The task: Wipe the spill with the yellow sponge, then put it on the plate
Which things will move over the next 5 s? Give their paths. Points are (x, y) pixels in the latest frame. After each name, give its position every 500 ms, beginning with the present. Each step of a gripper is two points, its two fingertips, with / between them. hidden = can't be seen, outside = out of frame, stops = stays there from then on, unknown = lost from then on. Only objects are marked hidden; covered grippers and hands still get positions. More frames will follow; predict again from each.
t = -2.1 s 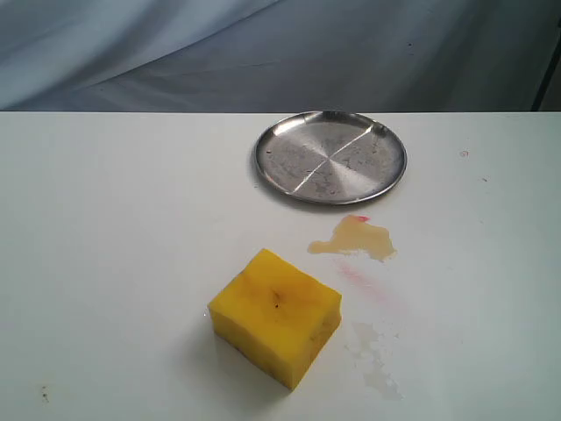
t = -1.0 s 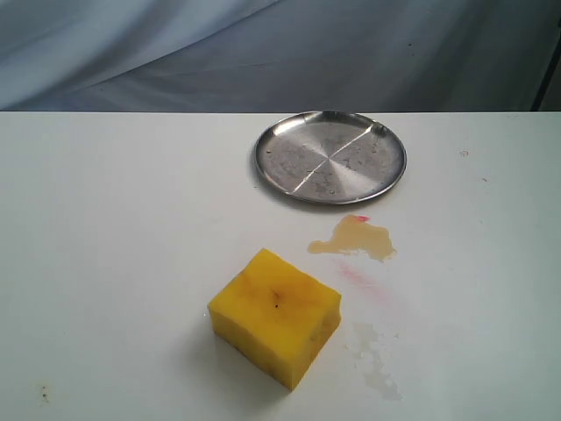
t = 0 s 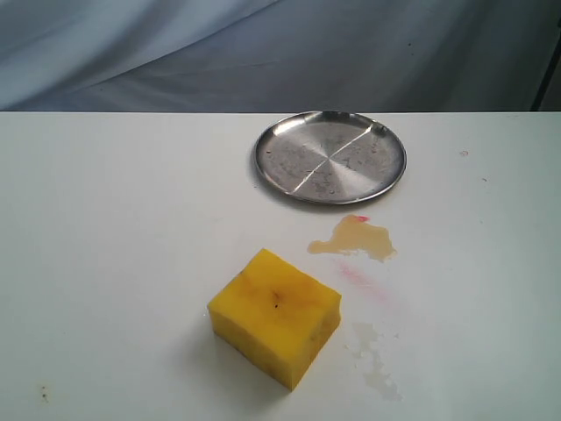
yellow sponge: (275, 318) (275, 318) (275, 318) (275, 318) (275, 318) (286, 301) (314, 260) (360, 243) (360, 235) (359, 226) (340, 225)
robot's left gripper: outside outside outside (157, 186)/(157, 186) (233, 246)/(274, 262) (226, 281)/(264, 301) (266, 299)/(267, 300) (337, 229)/(339, 229) (369, 231)/(370, 231) (346, 228)/(347, 228) (309, 220)/(310, 220)

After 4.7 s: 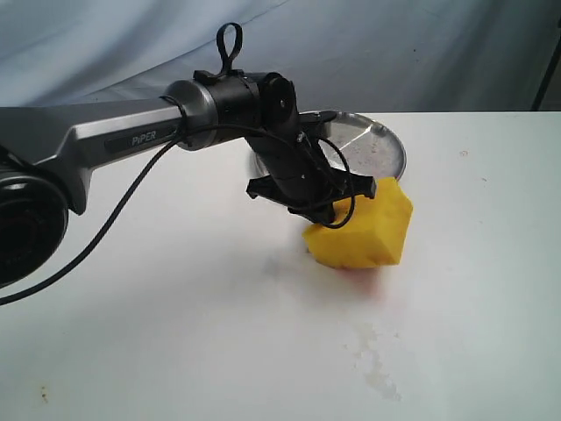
yellow sponge: (359, 223) (328, 227) (326, 226) (361, 232) (319, 220) (329, 220) (357, 225) (370, 228) (363, 230) (330, 228) (285, 235)
round steel plate: (330, 158) (330, 158) (333, 156) (335, 154) (335, 154) (329, 156) (322, 158) (316, 159) (314, 159) (313, 156) (313, 154)
robot's left gripper: (332, 226)/(334, 226) (290, 221)/(291, 221) (311, 208)/(312, 209) (357, 222)/(358, 222) (289, 213)/(290, 214) (260, 207)/(261, 208) (326, 207)/(327, 208) (372, 215)/(373, 215) (346, 227)/(347, 227) (302, 214)/(303, 215) (258, 223)/(259, 224)

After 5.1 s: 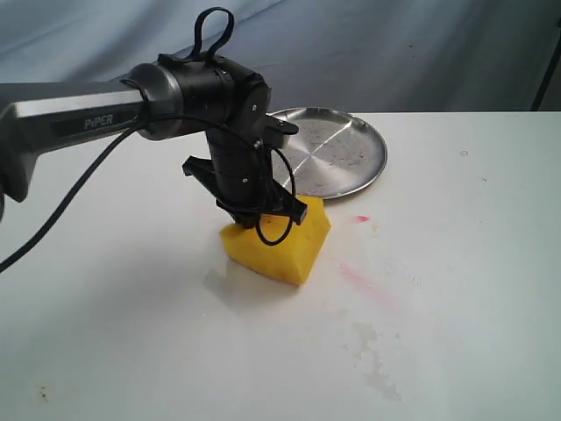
yellow sponge: (276, 238) (325, 289) (348, 269) (372, 250) (377, 203) (334, 137) (286, 133) (279, 146) stops
robot's left gripper: (253, 228)/(254, 229) (308, 269)/(309, 270) (372, 293)/(373, 294) (350, 233)/(351, 233) (362, 183)/(363, 184) (318, 126)/(319, 126) (266, 113)/(284, 113) (267, 109)/(300, 112) (234, 125)/(267, 129) (209, 102)/(232, 105) (199, 84)/(199, 84)

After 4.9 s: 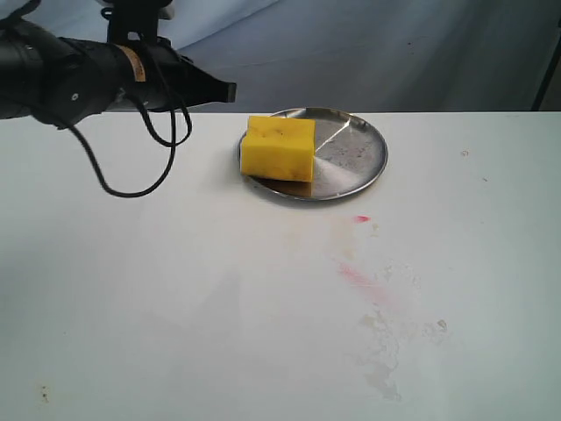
robot's left gripper: (206, 85)/(206, 85) (137, 80)/(137, 80) (39, 75)/(39, 75) outside outside outside outside outside outside stops

